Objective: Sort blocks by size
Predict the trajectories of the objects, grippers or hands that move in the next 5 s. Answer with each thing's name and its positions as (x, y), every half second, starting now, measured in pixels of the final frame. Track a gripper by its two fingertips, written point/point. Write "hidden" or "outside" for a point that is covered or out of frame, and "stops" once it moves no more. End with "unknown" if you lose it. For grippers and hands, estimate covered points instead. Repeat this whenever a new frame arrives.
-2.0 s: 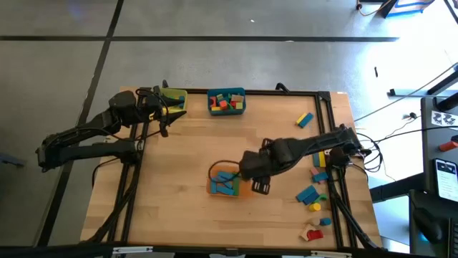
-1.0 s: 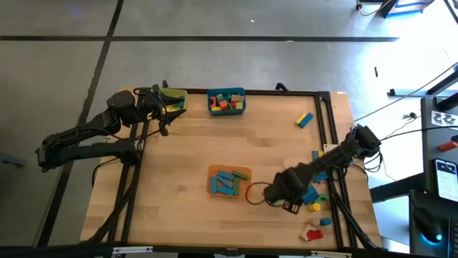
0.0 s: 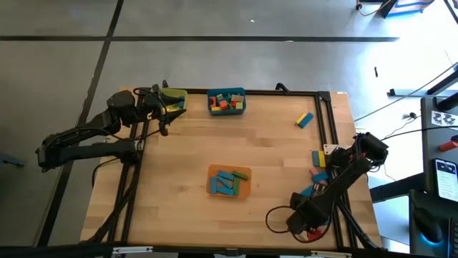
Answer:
yellow cylinder block: hidden hidden hidden hidden hidden hidden (213, 118) (190, 114) (183, 104) (178, 97) (174, 91)
robot's right gripper: (315, 213)/(319, 202) (315, 212)/(318, 202) (320, 211)/(321, 204) (295, 191)/(297, 185) (266, 153)/(269, 147) (241, 131)/(245, 125) (216, 123)/(219, 117) (192, 117)/(195, 112) (182, 106)/(186, 102) (173, 97)/(177, 92) (177, 95)/(180, 91)

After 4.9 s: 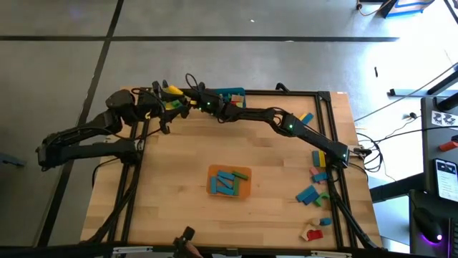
yellow cylinder block: (175, 91) (174, 93) (176, 97) (175, 107) stops
robot's right gripper: (176, 94)/(180, 90) (177, 98)/(180, 94) (179, 99)/(183, 95) (176, 100)/(182, 94) (178, 90)/(183, 84) (209, 93)/(213, 85) (251, 118)/(256, 110) (268, 147)/(273, 138) (294, 172)/(299, 164) (302, 198)/(308, 190) (311, 225)/(320, 218)

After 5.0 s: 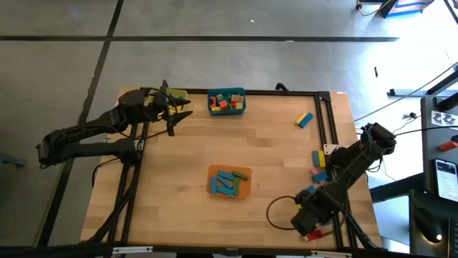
plain wooden cylinder block: hidden (314, 222) (314, 222) (314, 222) hidden hidden hidden (225, 131) (220, 132) (216, 131) (213, 128)
robot's left gripper: (191, 103)/(192, 111) (191, 103)/(192, 111) (191, 103)/(192, 111) (191, 103)/(192, 111) (190, 101)/(192, 109) (191, 103)/(193, 112) (193, 109)/(194, 118) (205, 120)/(204, 129) (214, 124)/(213, 133) (215, 129)/(214, 138) (215, 130)/(214, 139)
robot's right gripper: (311, 225)/(320, 218) (308, 227)/(320, 217) (312, 224)/(322, 216) (314, 222)/(319, 218) (307, 221)/(312, 217) (281, 191)/(285, 186) (253, 158)/(255, 151) (235, 141)/(236, 133) (224, 137)/(224, 129) (219, 137)/(220, 129) (218, 136)/(219, 129)

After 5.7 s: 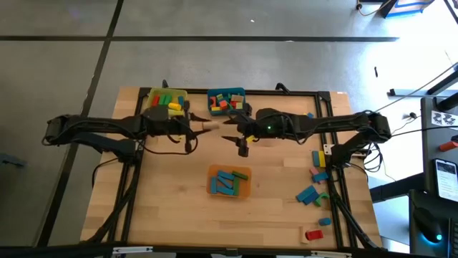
plain wooden cylinder block: (210, 125) (192, 104) (181, 91) hidden hidden hidden hidden hidden hidden hidden hidden
robot's left gripper: (212, 124)/(212, 129) (189, 99)/(192, 103) (171, 87)/(175, 91) (169, 91)/(173, 94) (168, 93)/(172, 95) (166, 89)/(173, 93) (181, 88)/(187, 93) (194, 101)/(198, 108) (198, 106)/(201, 114) stops
robot's right gripper: (222, 137)/(223, 124) (224, 136)/(226, 120) (224, 136)/(226, 120) (224, 136)/(226, 120) (224, 136)/(226, 120) (224, 136)/(226, 120) (224, 136)/(226, 120) (223, 136)/(226, 120) (225, 136)/(228, 121) (241, 156)/(244, 141) (260, 170)/(265, 157)

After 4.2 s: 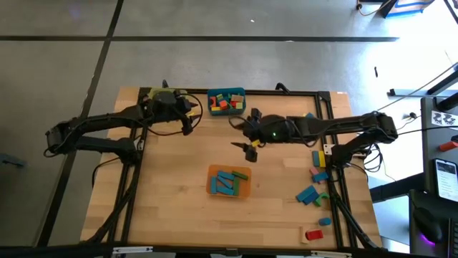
robot's right gripper: (231, 143)/(234, 128) (249, 164)/(252, 149) (266, 174)/(273, 163) (283, 197)/(294, 190) (304, 221)/(315, 211) (318, 228)/(325, 216) (323, 228)/(329, 215) (323, 224)/(328, 214) (326, 223)/(329, 217) (315, 210)/(318, 204) (287, 180)/(291, 175)

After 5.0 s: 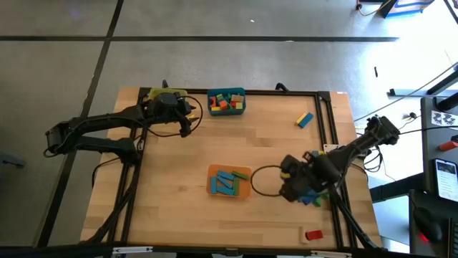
blue cylinder block: hidden (258, 147) (244, 143) (228, 142) (215, 144) (211, 145) (211, 145) (209, 138) (198, 114) (186, 95) hidden
robot's left gripper: (196, 109)/(198, 117) (197, 108)/(199, 117) (206, 119)/(206, 128) (213, 134)/(210, 144) (213, 137)/(211, 147) (213, 141)/(210, 151) (213, 142)/(211, 149) (213, 143)/(211, 149) (197, 109)/(199, 114) (176, 88)/(180, 91) (173, 90)/(177, 92)
robot's right gripper: (287, 180)/(291, 175) (264, 160)/(268, 154) (247, 146)/(251, 140) (225, 143)/(228, 136) (217, 146)/(219, 139) (211, 149)/(213, 142) (211, 149)/(213, 141) (211, 150)/(215, 138) (221, 150)/(227, 136) (229, 150)/(235, 136) (229, 150)/(235, 136)

